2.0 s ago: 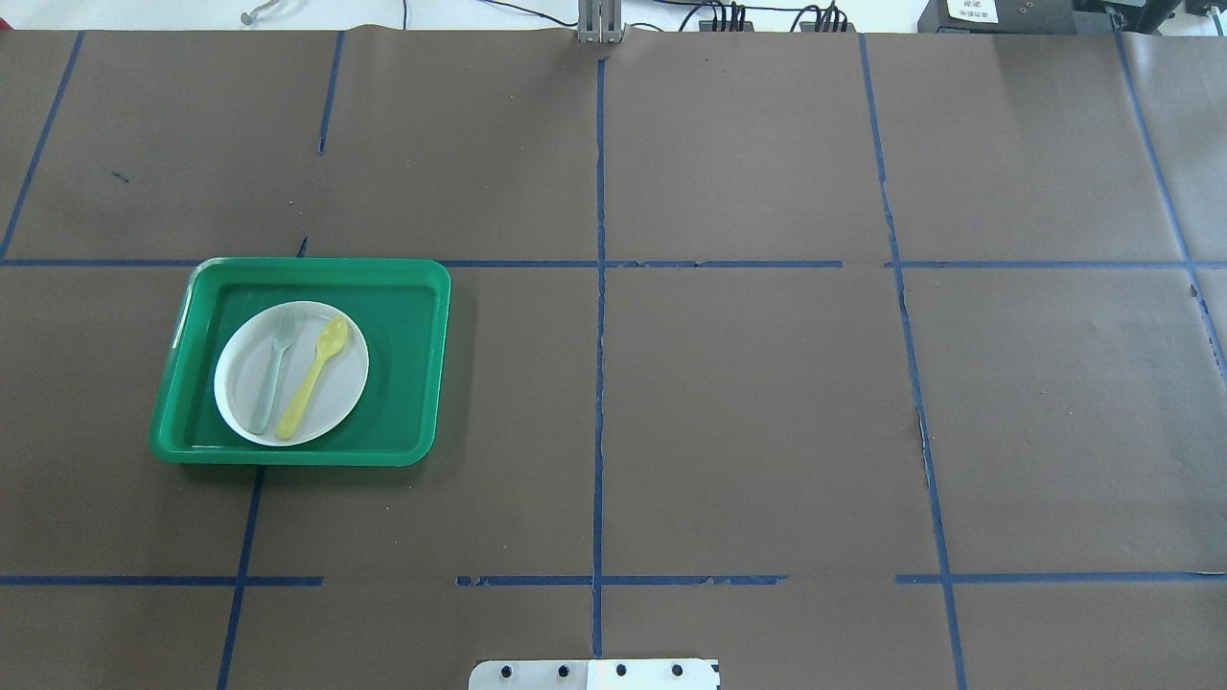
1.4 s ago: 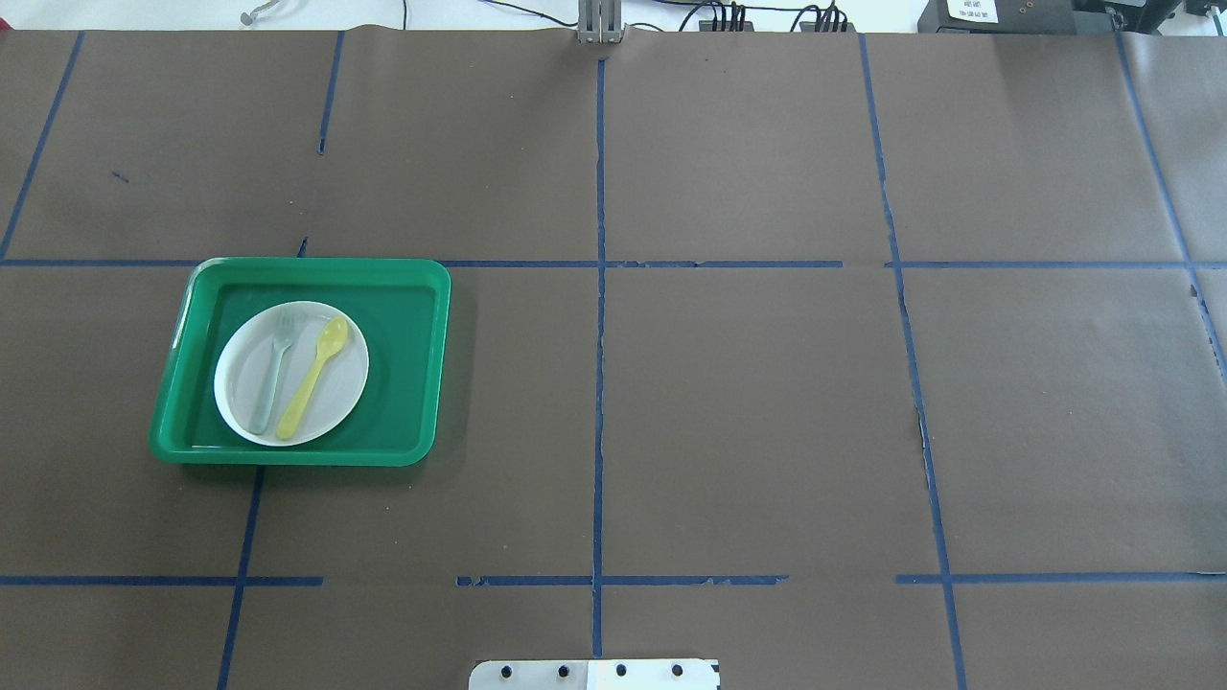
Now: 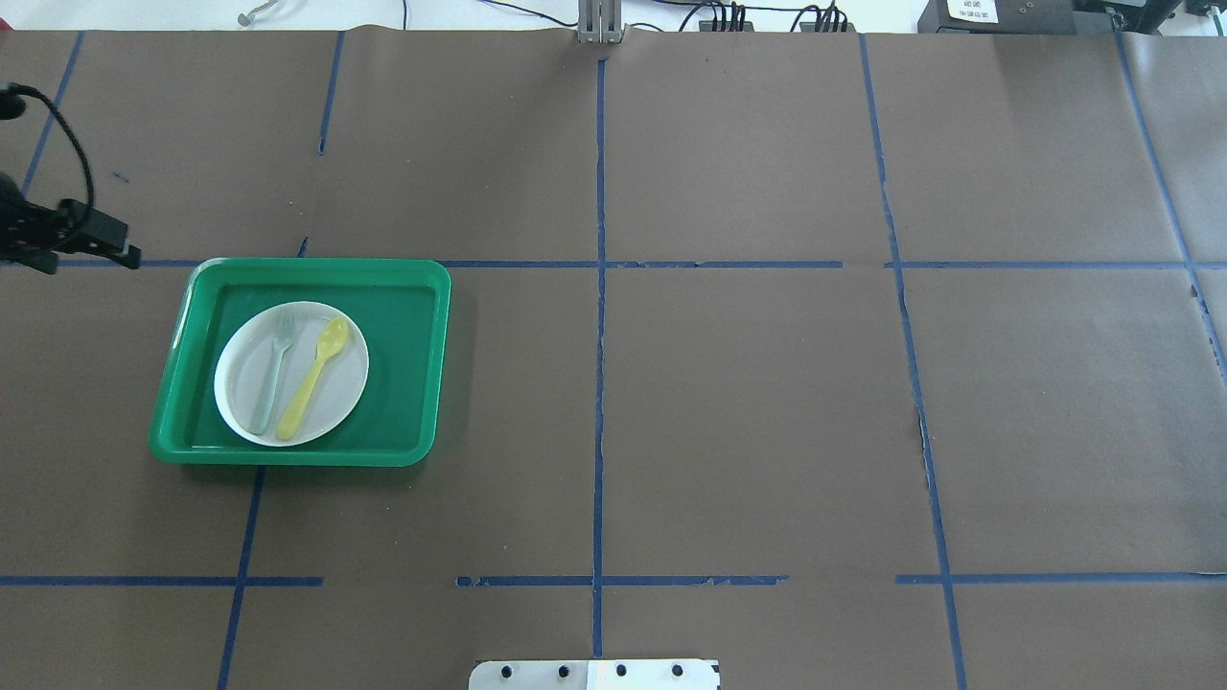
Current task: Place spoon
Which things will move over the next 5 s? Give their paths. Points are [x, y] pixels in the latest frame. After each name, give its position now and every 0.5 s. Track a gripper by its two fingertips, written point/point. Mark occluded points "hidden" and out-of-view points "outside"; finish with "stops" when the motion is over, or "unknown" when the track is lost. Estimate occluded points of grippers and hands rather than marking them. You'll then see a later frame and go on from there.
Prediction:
yellow plastic spoon: [314, 376] [314, 376] [314, 376] [314, 376] [314, 376] [314, 376] [314, 376] [319, 376] [316, 368] [305, 356] [308, 347]
robot's left gripper: [55, 265]/[132, 262] [204, 304]/[279, 300] [266, 339]/[330, 337] [288, 358]/[341, 358] [292, 362]/[339, 362] [294, 367]/[340, 367] [303, 372]/[345, 373] [310, 374]/[336, 375] [317, 373]/[328, 373] [314, 365]/[326, 366] [298, 337]/[310, 337]

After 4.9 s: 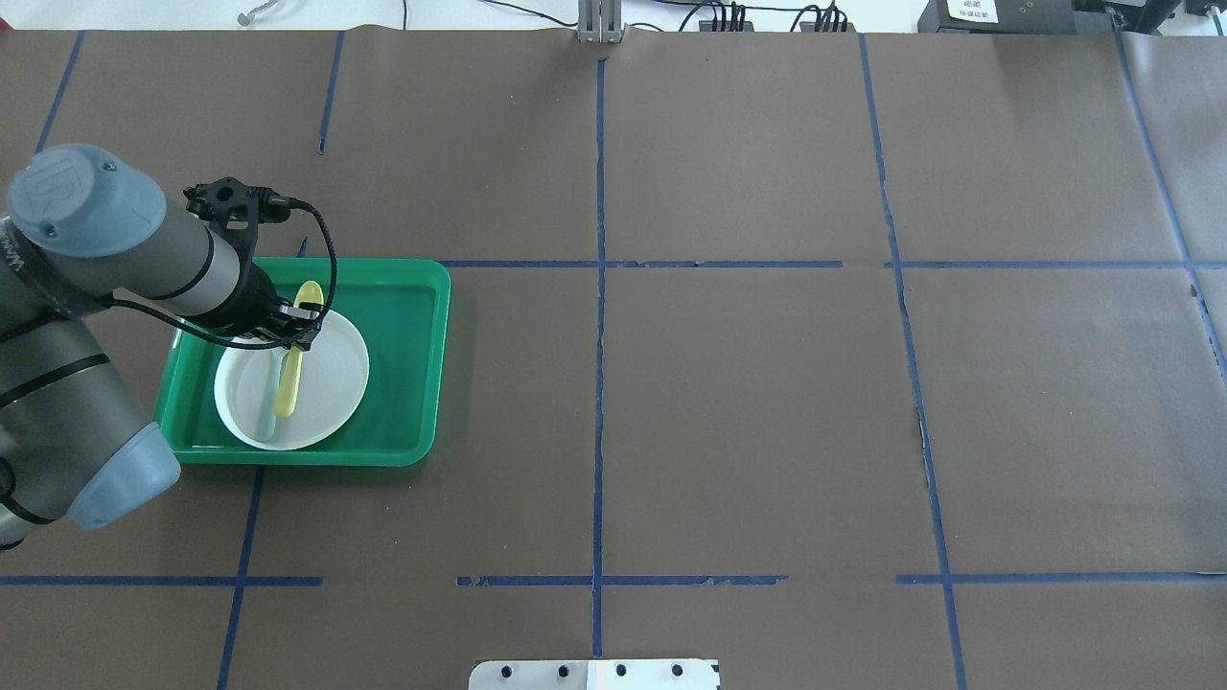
yellow plastic spoon: [297, 347] [337, 347] [376, 347] [390, 357] [393, 365] stops
robot's left gripper: [297, 344]/[309, 345] [337, 324]/[349, 323] [378, 338]/[390, 338] [386, 357]/[397, 356] [389, 366]/[400, 366] [392, 366]/[405, 366] [385, 359]/[412, 359] [339, 303]/[383, 303] [195, 168]/[278, 165] outside/[73, 105] outside

